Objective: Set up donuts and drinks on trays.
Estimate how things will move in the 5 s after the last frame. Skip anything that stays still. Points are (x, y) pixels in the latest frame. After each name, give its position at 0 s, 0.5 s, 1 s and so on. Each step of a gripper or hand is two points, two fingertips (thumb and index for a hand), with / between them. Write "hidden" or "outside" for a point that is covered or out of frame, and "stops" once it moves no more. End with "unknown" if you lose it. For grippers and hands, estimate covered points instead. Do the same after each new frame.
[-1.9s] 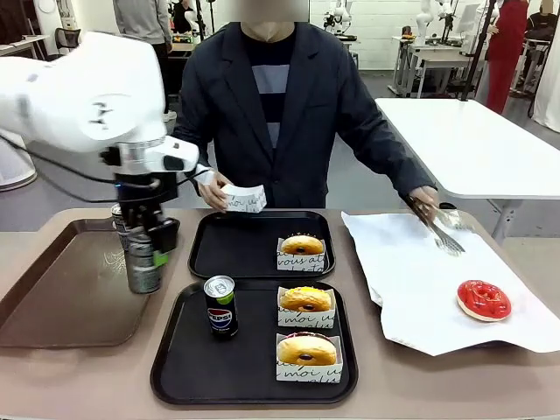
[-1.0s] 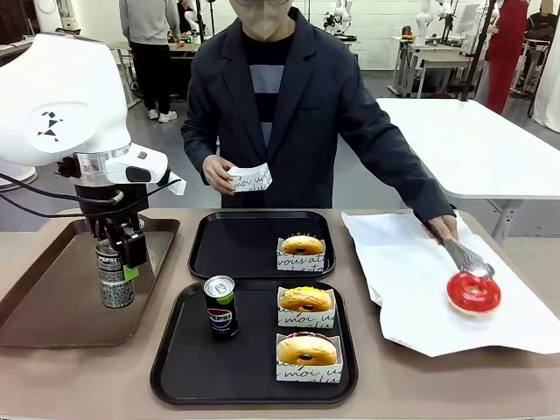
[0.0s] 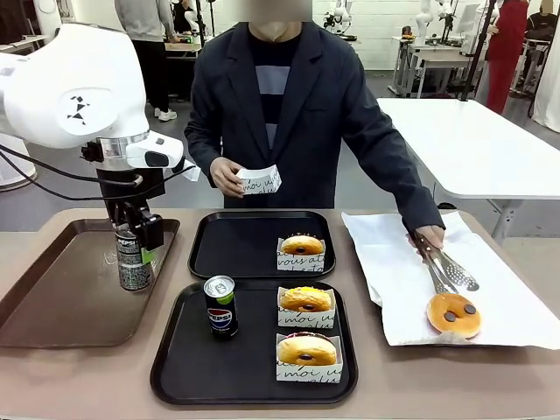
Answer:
black Pepsi can: (133, 258) (134, 257) (139, 252) (151, 243) (158, 239) (165, 236) (174, 231) (204, 219) (227, 220) (233, 223) (235, 225)
red glazed donut: (453, 316) (444, 310) (329, 163) (275, 147) (282, 178) (298, 212) (301, 217) stops
printed paper donut box: (258, 180) (260, 181) (266, 173) (268, 166) (282, 191) (299, 224) stops
metal tongs: (443, 264) (438, 272) (356, 167) (315, 145) (335, 134) (366, 121) (355, 126) (337, 125) (333, 127) (336, 133) (341, 139)
hand on the left: (245, 171)/(242, 182) (246, 171)/(244, 183) (250, 161)/(253, 174) (251, 155)/(255, 165) (265, 179)/(269, 190) (282, 211)/(287, 223) (254, 186)/(250, 193) outside outside outside outside
hand on the right: (441, 248)/(428, 255) (432, 256)/(440, 258) (360, 164)/(361, 175) (326, 139)/(322, 153) (339, 134)/(331, 146) (362, 130)/(349, 139) (352, 137)/(336, 145) (337, 141)/(320, 147) (334, 143)/(316, 148) (335, 146)/(317, 154) (337, 149)/(321, 160)
robot's left gripper: (148, 261)/(133, 247) (149, 260)/(133, 247) (153, 258)/(137, 245) (166, 242)/(148, 231) (178, 236)/(160, 226) (179, 237)/(161, 227) (188, 233)/(170, 224) (221, 217)/(203, 210) (241, 220)/(223, 215) (247, 223)/(230, 218) (249, 224)/(228, 217)

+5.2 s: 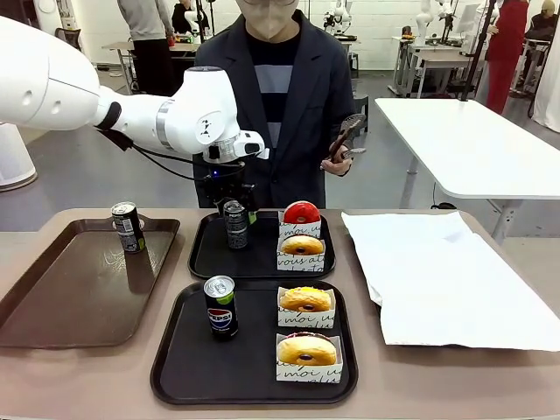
robot's left gripper: (252, 222)/(225, 214) (248, 216)/(220, 207) (241, 229)/(211, 218) (239, 232)/(210, 220) (239, 231)/(209, 219) (178, 232)/(145, 225) (149, 250)/(114, 241) (149, 251)/(114, 242) (132, 232)/(98, 235) (60, 209)/(53, 236) (21, 206)/(23, 241)

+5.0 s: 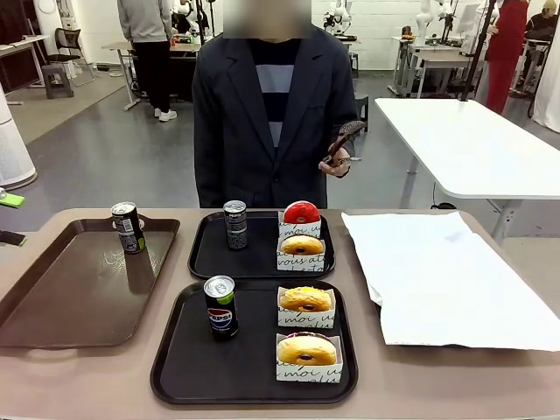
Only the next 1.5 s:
robot's left gripper: (21, 206)/(23, 241) outside/(0, 229) stops

